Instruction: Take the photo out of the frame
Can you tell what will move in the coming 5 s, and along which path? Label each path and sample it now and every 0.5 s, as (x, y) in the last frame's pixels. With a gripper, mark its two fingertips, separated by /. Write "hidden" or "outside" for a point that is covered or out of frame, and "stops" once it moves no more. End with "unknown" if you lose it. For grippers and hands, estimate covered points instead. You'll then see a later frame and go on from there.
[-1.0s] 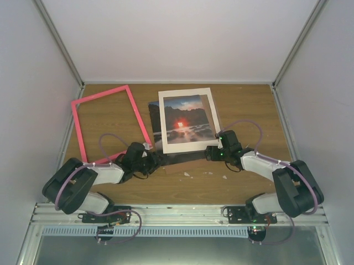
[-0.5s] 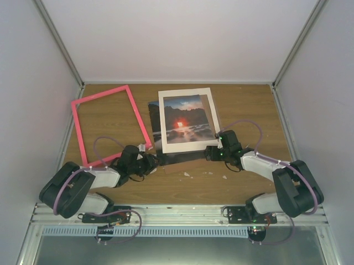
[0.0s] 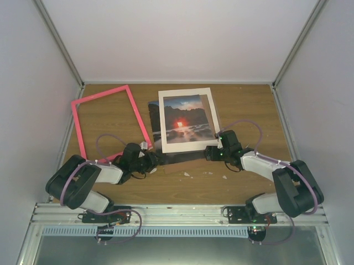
sunset landscape photo: (179, 128) (179, 128) (180, 127) (179, 128) (172, 129) (163, 130) (159, 130) (159, 130) (159, 130) (159, 130) (155, 128)
robot's left gripper: (159, 162)/(163, 158) (161, 158)/(164, 155) (161, 155)/(163, 153) (160, 154)/(160, 154) (155, 149)/(155, 149) (142, 140)/(143, 139) (125, 124)/(133, 122) (117, 133)/(127, 127) (126, 135)/(131, 129) (135, 133)/(138, 129) (136, 129)/(136, 129)

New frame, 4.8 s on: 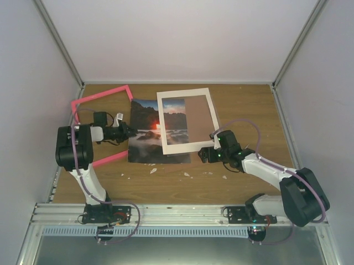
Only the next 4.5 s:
sunset landscape photo: (159, 130) (147, 123) (132, 107) (132, 102) (169, 106) (190, 128) (192, 137) (192, 141) stops
robot's left gripper: (137, 131)/(137, 131) (131, 122)/(131, 122) (119, 102)/(119, 101) (123, 95)/(123, 95) (162, 99)/(163, 99) (177, 121)/(177, 121) (174, 137)/(174, 137) (167, 139)/(172, 137) (149, 133)/(162, 128) (114, 129)/(133, 128)
robot's right gripper: (199, 154)/(214, 151) (199, 153)/(214, 150) (199, 152)/(215, 150) (203, 147)/(221, 145) (213, 141)/(232, 141) (222, 139)/(242, 141) (222, 140)/(242, 142) (221, 140)/(242, 143) (225, 138)/(245, 140) (238, 132)/(260, 134)

